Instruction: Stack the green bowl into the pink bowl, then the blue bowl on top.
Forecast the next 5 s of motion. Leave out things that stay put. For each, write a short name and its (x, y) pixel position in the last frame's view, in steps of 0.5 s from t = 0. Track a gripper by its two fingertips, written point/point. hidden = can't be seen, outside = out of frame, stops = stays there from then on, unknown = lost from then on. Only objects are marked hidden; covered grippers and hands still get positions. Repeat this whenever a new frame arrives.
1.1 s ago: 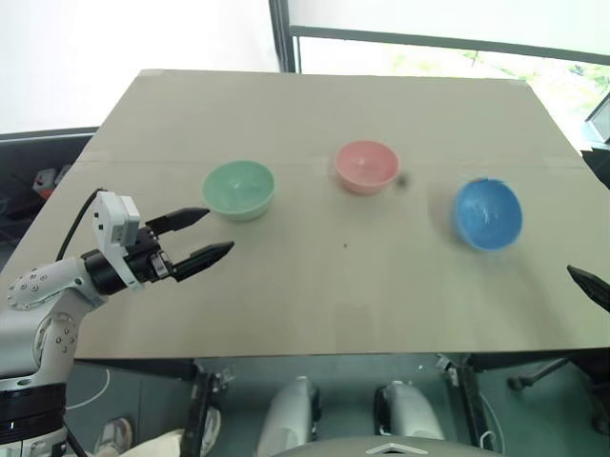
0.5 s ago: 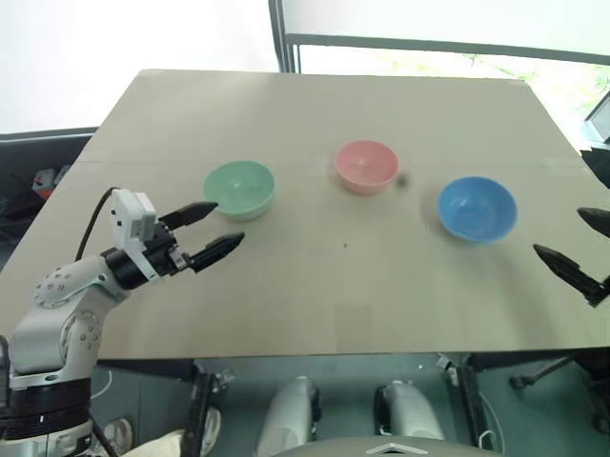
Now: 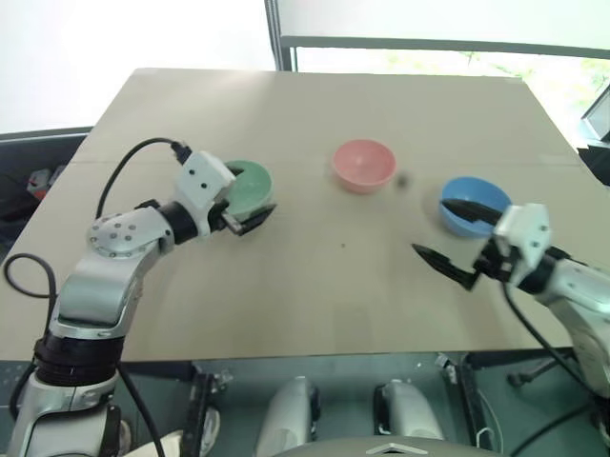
pink bowl: (365, 167) (360, 166) (355, 172) (350, 205) (346, 228) (352, 228) stops
green bowl: (236, 190) (236, 190) (236, 190) (236, 190) (236, 190) (235, 189) (238, 178) (297, 183) (354, 211) (354, 223) (354, 226)
blue bowl: (477, 208) (477, 208) (477, 208) (477, 208) (477, 208) (477, 208) (477, 208) (477, 208) (477, 208) (477, 208) (452, 187)
left gripper: (244, 169)/(276, 204) (248, 188)/(278, 221) (229, 198)/(262, 228) (222, 200)/(256, 227) (234, 192)/(266, 223) (239, 192)/(263, 222) (250, 192)/(264, 204) (304, 202)/(314, 215) (343, 217)/(346, 241) (315, 199)/(321, 245) (303, 194)/(317, 241)
right gripper: (440, 201)/(412, 244) (393, 185)/(375, 214) (360, 191)/(352, 206) (351, 228)/(347, 245) (371, 218)/(362, 260) (434, 201)/(407, 238) (448, 199)/(418, 236) (460, 199)/(427, 236) (469, 203)/(438, 236) (471, 204)/(445, 232) (448, 198)/(423, 217)

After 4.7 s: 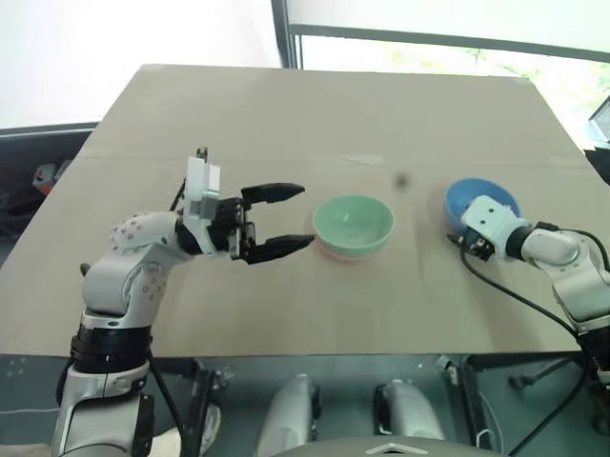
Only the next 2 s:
blue bowl: (477, 208) (436, 172) (377, 195) (352, 221) (354, 222)
left gripper: (305, 189)/(315, 237) (302, 198)/(318, 243) (296, 205)/(314, 247) (278, 211)/(301, 246) (250, 216)/(277, 247)
right gripper: (468, 209)/(446, 234) (435, 191)/(407, 206) (375, 204)/(359, 225) (383, 214)/(372, 239) (438, 223)/(422, 243)

